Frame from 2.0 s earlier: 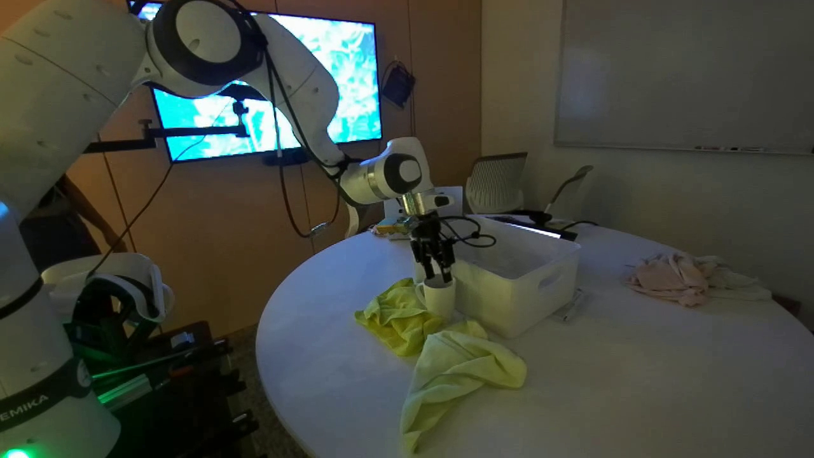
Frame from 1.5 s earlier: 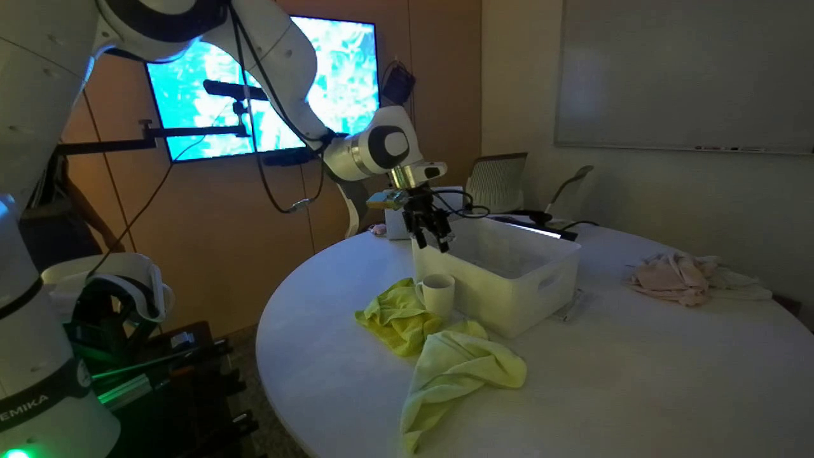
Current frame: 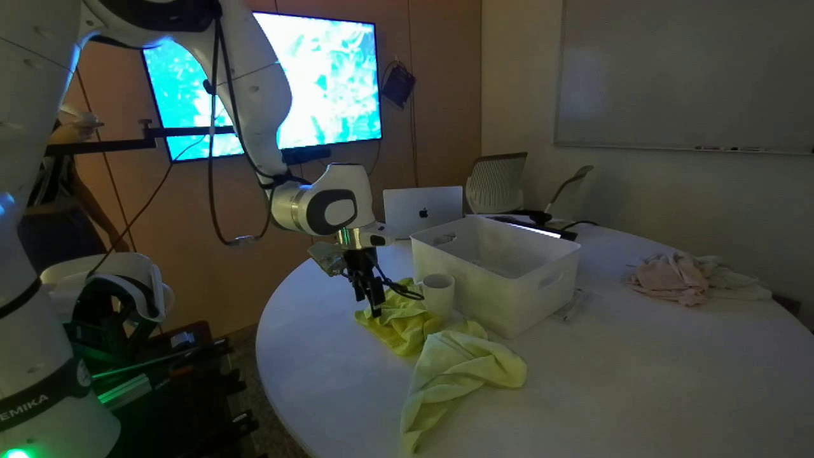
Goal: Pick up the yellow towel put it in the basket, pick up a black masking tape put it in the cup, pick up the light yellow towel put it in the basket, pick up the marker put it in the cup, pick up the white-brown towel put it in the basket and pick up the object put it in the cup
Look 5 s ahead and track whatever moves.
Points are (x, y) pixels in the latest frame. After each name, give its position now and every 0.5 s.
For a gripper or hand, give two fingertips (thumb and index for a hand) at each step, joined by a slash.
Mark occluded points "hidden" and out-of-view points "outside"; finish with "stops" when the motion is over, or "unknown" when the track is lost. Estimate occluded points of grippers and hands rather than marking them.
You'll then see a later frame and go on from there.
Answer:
yellow towel: (399, 317) (399, 317) (399, 317) (399, 317) (399, 317) (399, 317) (399, 317) (400, 316) (403, 309) (406, 299) (410, 289)
marker: (404, 313) (404, 313) (404, 313) (404, 313) (404, 313) (404, 313) (404, 313) (405, 312) (401, 311) (393, 311) (385, 310)
human hand on the left: (84, 117)/(94, 126) (95, 117)/(104, 126) (101, 125)/(110, 135) (103, 131)/(113, 142) (102, 135)/(112, 145) (101, 138)/(111, 149) (99, 140)/(108, 150) outside outside outside (61, 60)/(74, 70)
gripper: (378, 315)/(362, 301) (359, 308)/(342, 295) (363, 301)/(345, 290) (373, 305)/(354, 293) (379, 313)/(360, 300) (379, 315)/(363, 304) (378, 316)/(369, 310) (376, 314)/(375, 313) (400, 291)/(398, 290) (419, 259)/(417, 258) (420, 231)/(418, 231)

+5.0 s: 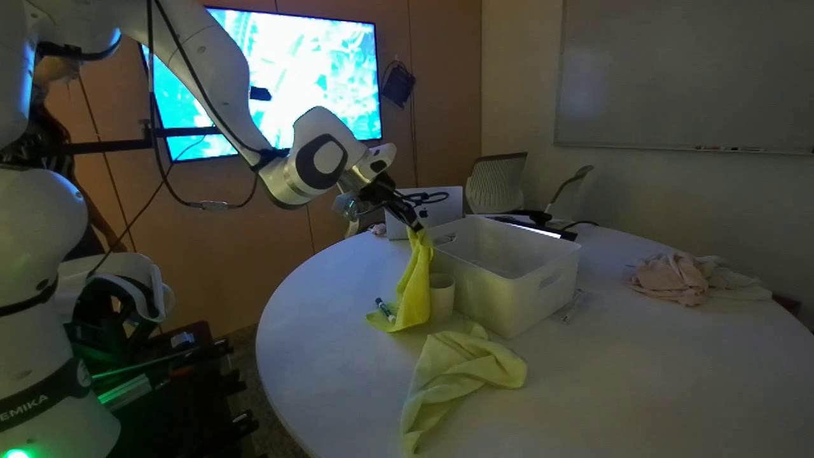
yellow towel: (410, 289) (416, 282) (421, 274) (432, 264) (438, 247) (439, 224) (456, 208) (473, 192) (491, 205) (504, 268) (505, 271)
human hand on the left: (61, 60)/(74, 70) (54, 65)/(65, 75) (47, 69)/(57, 80) (41, 69)/(52, 78) outside outside outside outside outside outside outside
human hand on the right: (125, 243)/(125, 256) (126, 244)/(126, 256) (127, 244)/(127, 257) (128, 244)/(128, 257) (130, 244)/(131, 257) (136, 246)/(137, 258) (147, 247)/(151, 258) (158, 249)/(164, 257) (167, 251)/(174, 257) (170, 252)/(177, 259) (180, 253)/(185, 261)
gripper: (420, 231)/(418, 231) (420, 221)/(419, 220) (427, 218)/(426, 217) (431, 206)/(431, 205) (432, 185)/(431, 184) (442, 162)/(441, 161) (463, 144)/(462, 143) (470, 131)/(469, 130) (482, 136)/(480, 134) (494, 150)/(486, 144) (488, 160)/(480, 154)

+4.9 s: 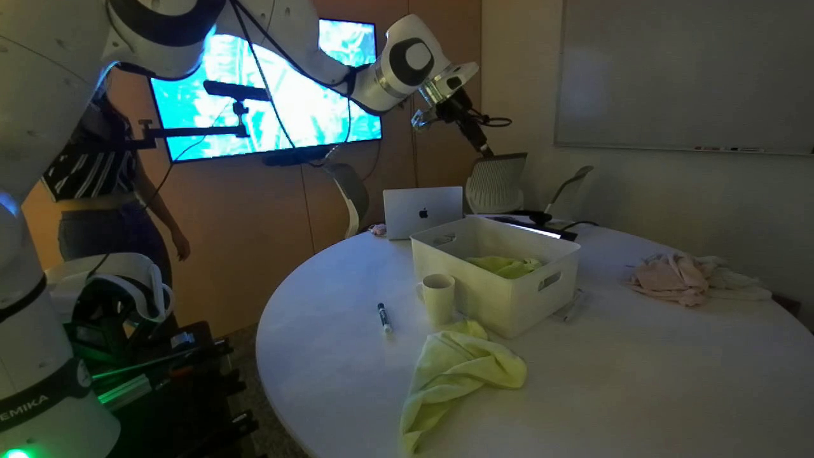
human hand on the left: outside outside (46, 55)/(59, 67) (46, 83)/(60, 93) outside (60, 112)/(71, 124) (73, 109)/(86, 121) (71, 107)/(82, 121) (71, 113)/(82, 126) (70, 117)/(80, 130) (70, 120)/(80, 134)
human hand on the right: (178, 253)/(183, 261) (186, 252)/(192, 260) (189, 250)/(195, 258) (171, 257)/(176, 265) (164, 258)/(169, 265) (165, 258)/(170, 264) (166, 257)/(172, 263) (168, 256)/(174, 263) (179, 252)/(185, 259) (183, 248)/(190, 254) (198, 248)/(206, 254)
gripper: (492, 156)/(483, 150) (471, 180)/(465, 173) (432, 220)/(430, 210) (414, 254)/(405, 245) (402, 285)/(382, 277) (395, 301)/(365, 298) (395, 298)/(361, 299) (392, 299)/(357, 300) (390, 305)/(359, 297) (377, 308)/(356, 291) (367, 315)/(359, 294)

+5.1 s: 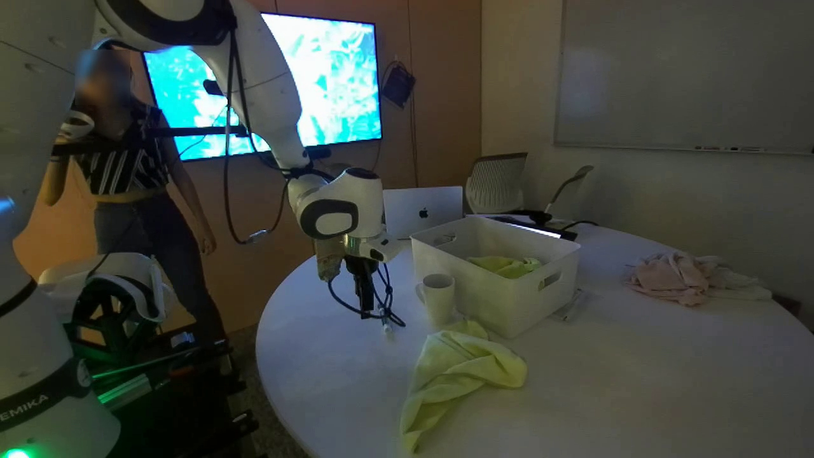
human hand on the left: (70, 121)/(80, 135) (83, 120)/(99, 131) (89, 118)/(105, 129) (98, 120)/(115, 130) (99, 124)/(115, 134) (91, 128)/(106, 138) (88, 134)/(102, 144) (89, 144)/(103, 154) (91, 153)/(105, 161) stops
human hand on the right: (201, 248)/(209, 254) (226, 243)/(232, 251) outside outside outside (251, 239)/(258, 248) stops
gripper: (366, 317)/(360, 294) (358, 313)/(365, 290) (357, 309)/(374, 288) (358, 312)/(384, 294) (362, 304)/(392, 293) (359, 298)/(389, 288) (358, 304)/(389, 296) (358, 312)/(390, 306) (359, 317)/(391, 312) stops

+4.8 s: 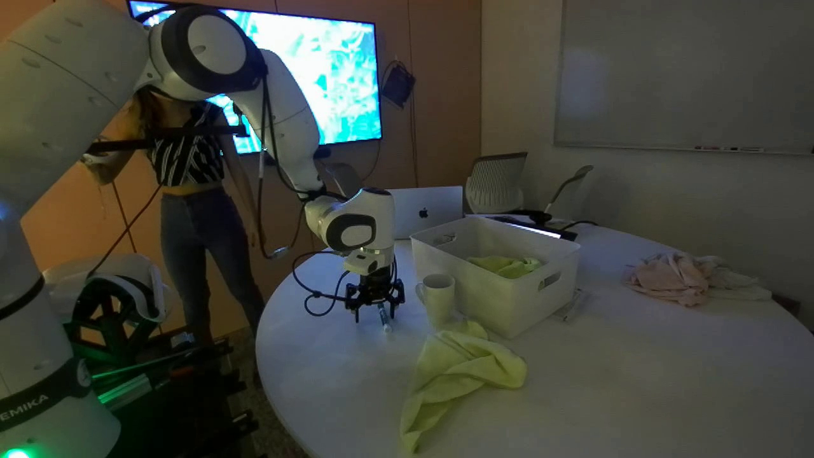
marker: (384, 319) (384, 319) (383, 319) (383, 319) (385, 312) (389, 299) (397, 280) (410, 262) (424, 252) (431, 254) (435, 265)
human hand on the left: (92, 155)/(106, 163) (93, 154)/(107, 162) (93, 153)/(107, 161) (93, 148)/(107, 156) (93, 132)/(107, 142) (94, 106)/(106, 118) (100, 90)/(113, 105) (114, 89)/(127, 106) (123, 96)/(135, 113) (126, 104)/(138, 120) (125, 108)/(138, 124)
gripper: (359, 321)/(391, 317) (367, 320)/(389, 317) (368, 320)/(389, 317) (378, 318)/(385, 317) (379, 319)/(386, 318) (385, 308)/(392, 306) (392, 288)/(399, 286) (407, 272)/(413, 269) (423, 258)/(429, 255) (431, 263)/(436, 260) (435, 271)/(441, 268)

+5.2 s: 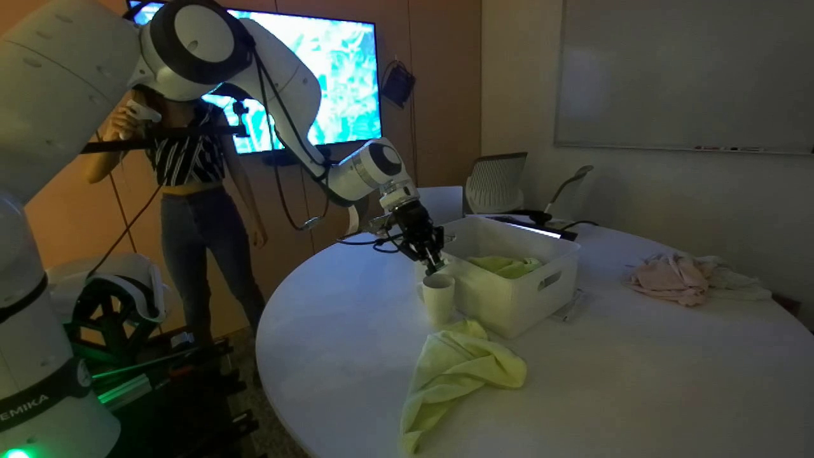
marker: (435, 266) (436, 267) (435, 269) (434, 272) (441, 291) (441, 292) (441, 293) hidden hidden hidden hidden
human hand on the right: (253, 239)/(261, 247) (251, 240)/(258, 248) (251, 240)/(258, 247) (250, 239)/(258, 247) (249, 239)/(257, 247) (250, 240)/(257, 248) (246, 242)/(253, 251) (235, 246)/(242, 254) (224, 250)/(232, 257) stops
gripper: (436, 272)/(441, 269) (438, 271)/(443, 268) (436, 271)/(442, 269) (435, 275)/(440, 272) (429, 270)/(446, 261) (430, 250)/(453, 234) (424, 240)/(450, 222) (424, 263)/(452, 244) (447, 296)/(475, 274) (480, 326)/(502, 297) (481, 341)/(489, 311)

